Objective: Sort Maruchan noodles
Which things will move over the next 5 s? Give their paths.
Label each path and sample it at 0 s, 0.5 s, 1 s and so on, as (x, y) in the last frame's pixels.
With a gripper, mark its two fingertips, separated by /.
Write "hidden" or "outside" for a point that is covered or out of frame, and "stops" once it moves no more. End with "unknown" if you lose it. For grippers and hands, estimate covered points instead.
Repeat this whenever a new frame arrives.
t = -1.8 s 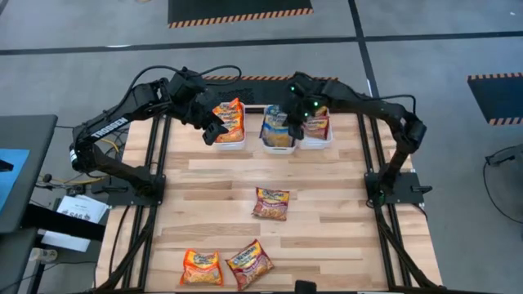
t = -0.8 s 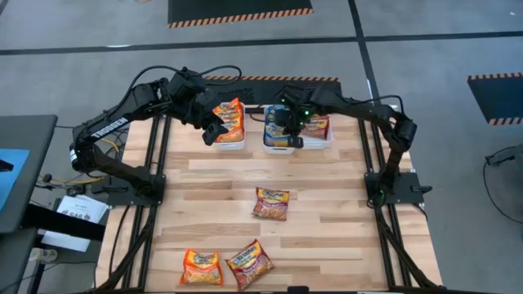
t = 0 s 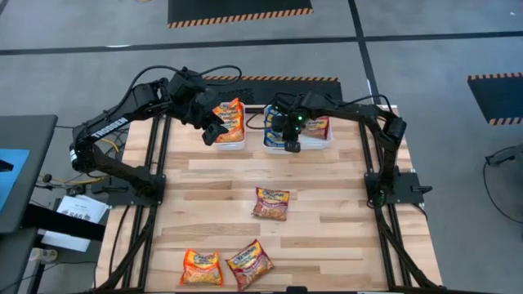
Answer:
robot's left gripper: (224, 123)/(228, 130) (223, 120)/(227, 128) (221, 132)/(225, 140) (230, 179)/(234, 186) (231, 197)/(233, 205) (232, 207)/(234, 214) (237, 236)/(239, 242) (240, 246)/(244, 252) (237, 259)/(241, 265) (243, 265)/(246, 270) (247, 268)/(247, 268)
robot's right gripper: (284, 142)/(284, 140) (286, 140)/(286, 134) (293, 130)/(293, 122) (308, 118)/(309, 111) (316, 131)/(318, 125) (321, 167)/(322, 159) (324, 185)/(324, 176) stops

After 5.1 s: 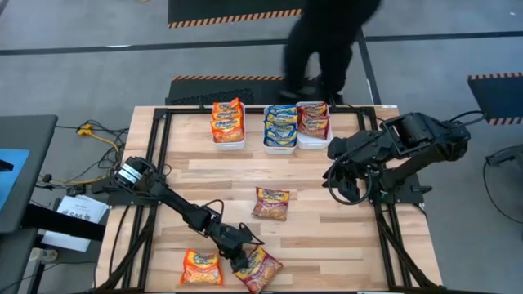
maroon noodle packet: (257, 270) (256, 254) (256, 223) (257, 202) (259, 190) (261, 181) (263, 176) (262, 174) (262, 174) (272, 162) (285, 147)
robot's left gripper: (248, 268)/(248, 268) (247, 254)/(247, 254) (244, 222)/(244, 222) (243, 200)/(243, 200) (246, 190)/(246, 190) (247, 181)/(247, 181) (251, 174)/(251, 174) (252, 167)/(252, 167) (252, 165)/(253, 168) (253, 151)/(255, 155) (253, 129)/(255, 133)
robot's right gripper: (323, 187)/(324, 178) (324, 182)/(326, 173) (304, 180)/(305, 167) (283, 178)/(283, 166) (270, 171)/(269, 161) (265, 173)/(265, 164) (261, 170)/(261, 161) (261, 167)/(261, 164) (261, 167)/(261, 165) (268, 153)/(268, 151) (285, 135)/(285, 133)

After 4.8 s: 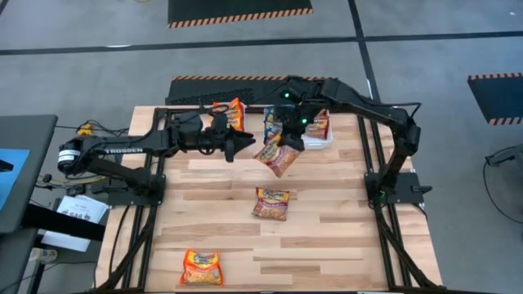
maroon noodle packet: (279, 154) (294, 136) (309, 117) (314, 115) (312, 125) (310, 131) stops
robot's left gripper: (253, 135)/(255, 140) (251, 124)/(253, 128) (249, 118)/(251, 122) (246, 113)/(249, 117) (246, 114)/(249, 117) (247, 115)/(249, 119) (247, 117)/(250, 121) (245, 125)/(248, 128) (228, 141)/(228, 144) (217, 181)/(217, 184) (202, 219)/(202, 225)
robot's right gripper: (278, 147)/(278, 145) (305, 100)/(305, 98) (321, 89)/(322, 88) (319, 113)/(320, 111) (317, 119)/(318, 117) (312, 124)/(313, 122) (316, 128)/(320, 122) (318, 124)/(323, 116) (314, 117)/(319, 109) (308, 138)/(311, 130) (296, 154)/(299, 146)

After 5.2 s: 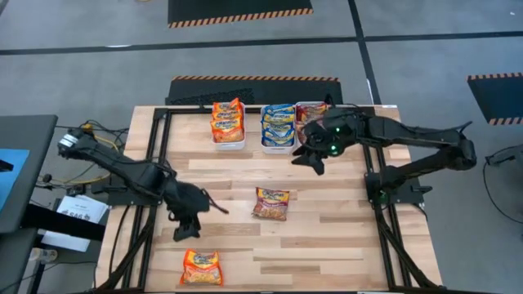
orange noodle packet: (202, 268) (203, 270) (203, 272) (205, 267) (208, 257) (213, 236) (221, 209) (223, 208) (223, 208) (224, 208) (227, 204)
robot's left gripper: (200, 230)/(200, 236) (201, 246)/(201, 253) (203, 260)/(202, 267) (205, 266)/(205, 267) (204, 263)/(203, 263) (210, 238)/(210, 238) (219, 211)/(219, 211) (221, 207)/(221, 207) stops
robot's right gripper: (291, 162)/(293, 154) (288, 178)/(289, 169) (289, 185)/(289, 176) (288, 183)/(289, 174) (288, 183)/(289, 174) (288, 180)/(289, 171) (285, 162)/(288, 155) (266, 183)/(267, 174) (246, 197)/(247, 187) (239, 200)/(239, 189) (241, 197)/(241, 186)

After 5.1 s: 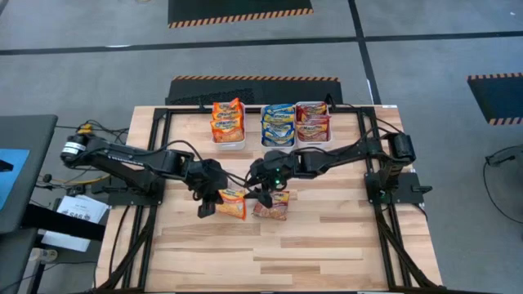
orange noodle packet: (228, 203) (228, 203) (228, 203) (228, 203) (227, 206) (227, 179) (228, 153) (228, 127) (228, 126) (228, 129) (228, 130)
robot's left gripper: (223, 203)/(223, 203) (225, 206)/(225, 209) (230, 185)/(231, 191) (231, 192)/(232, 197) (232, 200)/(232, 202) (232, 197)/(232, 197) (228, 170)/(228, 170) (225, 126)/(225, 126) (225, 120)/(225, 120) (228, 128)/(228, 128) (229, 132)/(229, 132)
robot's right gripper: (243, 198)/(243, 187) (244, 196)/(244, 185) (249, 184)/(250, 174) (252, 182)/(253, 172) (254, 183)/(255, 174) (254, 182)/(255, 174) (254, 175)/(256, 167) (253, 166)/(255, 158) (251, 162)/(254, 155) (250, 157)/(253, 151) (249, 156)/(253, 150)

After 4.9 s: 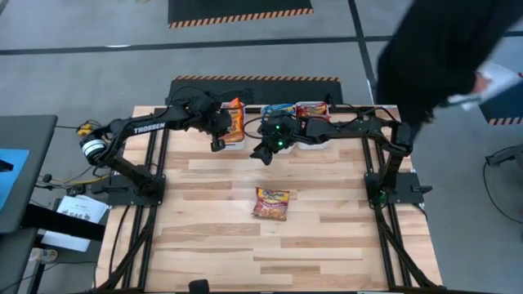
maroon noodle packet: (271, 203) (271, 203) (271, 203) (271, 203) (271, 203) (271, 203) (271, 203) (271, 204) (270, 205) (272, 200) (283, 184)
robot's left gripper: (229, 132)/(229, 132) (228, 132)/(229, 137) (224, 118)/(226, 125) (222, 122)/(224, 129) (219, 126)/(222, 132) (225, 135)/(228, 140) (226, 142)/(227, 148) (224, 143)/(225, 149) stops
robot's right gripper: (249, 156)/(253, 150) (249, 156)/(253, 150) (247, 154)/(251, 148) (270, 159)/(273, 152) (295, 171)/(295, 163) (295, 190)/(296, 183) (280, 194)/(283, 190) (280, 195)/(284, 190) (278, 201)/(282, 197) (280, 199)/(280, 199) (288, 180)/(288, 180)

